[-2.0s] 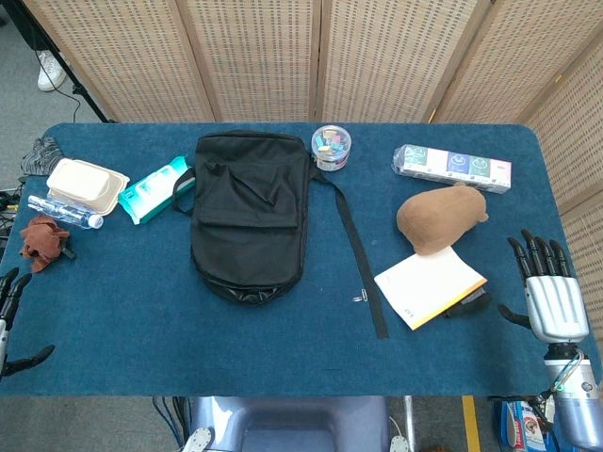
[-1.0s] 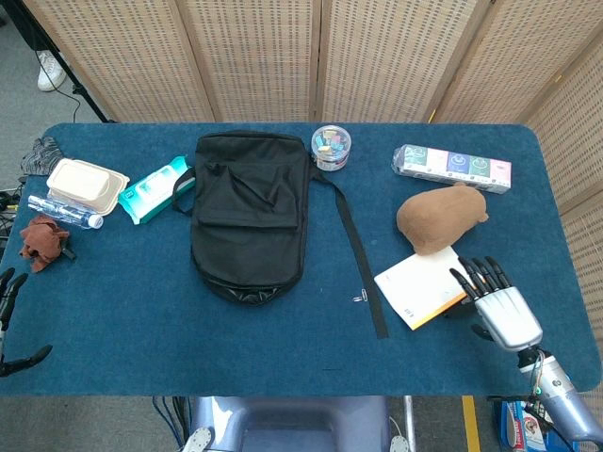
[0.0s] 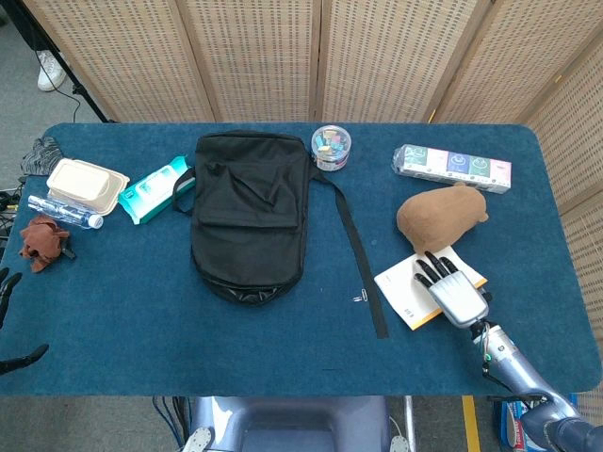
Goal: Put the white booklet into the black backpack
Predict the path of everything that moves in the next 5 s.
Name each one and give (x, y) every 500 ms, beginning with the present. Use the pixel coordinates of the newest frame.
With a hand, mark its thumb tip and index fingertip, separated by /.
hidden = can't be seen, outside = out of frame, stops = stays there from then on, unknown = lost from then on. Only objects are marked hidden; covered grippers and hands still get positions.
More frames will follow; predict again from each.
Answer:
white booklet: (430, 285) (429, 284) (424, 279) (418, 275) (416, 268) (412, 268) (409, 269) (415, 270) (416, 271) (410, 272) (372, 278)
left robot hand: (48, 346)/(21, 274) (49, 346)/(23, 274) (49, 346)/(23, 274) (52, 345)/(26, 273) (78, 321)/(64, 250) (138, 303)/(152, 235) (195, 297)/(222, 236) (232, 286)/(259, 240) (236, 271)/(249, 249) (242, 254)/(249, 242) (270, 234)/(279, 221)
right robot hand: (437, 307)/(416, 275) (440, 299)/(426, 280) (437, 297)/(424, 285) (433, 297)/(419, 283) (430, 286)/(416, 272) (424, 287)/(411, 272) (421, 292)/(407, 278) (426, 294)/(412, 279) (427, 294)/(413, 279) (423, 296)/(409, 281) (394, 301)/(378, 288)

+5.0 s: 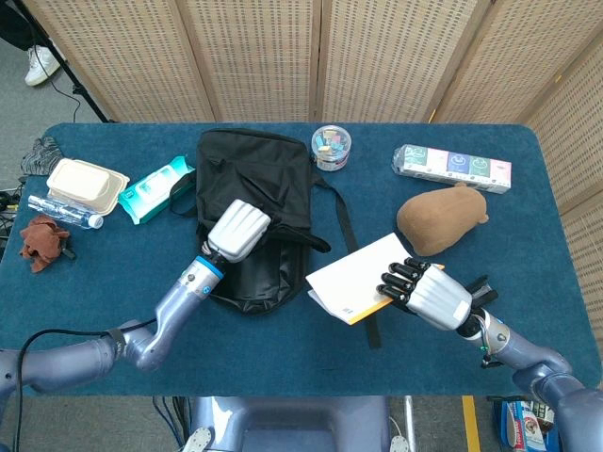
white booklet: (372, 278) (351, 286) (322, 304) (290, 314) (288, 311) (295, 298) (302, 288) stops
black backpack: (254, 218) (271, 230) (281, 234) (288, 243) (298, 252) (305, 255) stops
left robot hand: (270, 234)/(279, 221) (300, 222)/(309, 208) (307, 221)/(317, 208) (303, 233)/(314, 220) (305, 241)/(316, 229) (307, 248)/(318, 236) (306, 257)/(318, 244) (311, 262)/(324, 250) (314, 263)/(327, 250) (311, 259)/(324, 247) (303, 255)/(314, 243)
right robot hand: (394, 301)/(378, 288) (376, 306)/(358, 295) (349, 318)/(329, 311) (317, 327)/(296, 319) (310, 323)/(289, 317) (313, 309)/(295, 303) (318, 298)/(304, 292) (316, 298)/(302, 292) (313, 296)/(295, 289) (318, 294)/(290, 282) (338, 298)/(321, 288)

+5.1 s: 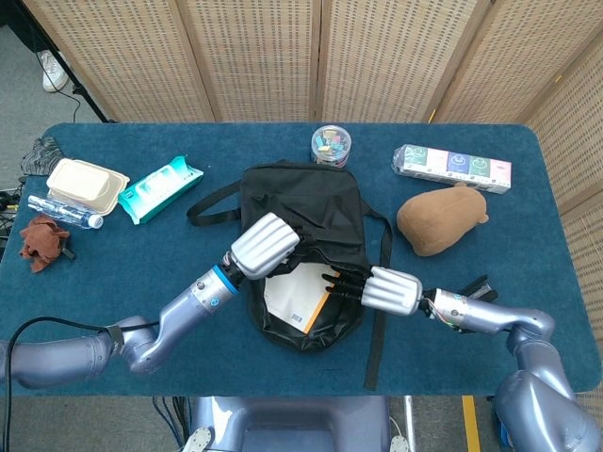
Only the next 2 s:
left robot hand: (301, 254)/(313, 242) (294, 262)/(308, 249) (303, 277)/(308, 251) (221, 300)/(245, 235) (122, 303)/(115, 233)
right robot hand: (341, 299)/(325, 289) (410, 299)/(390, 286) (483, 270)/(463, 239) (535, 268)/(528, 208) (506, 280)/(511, 217)

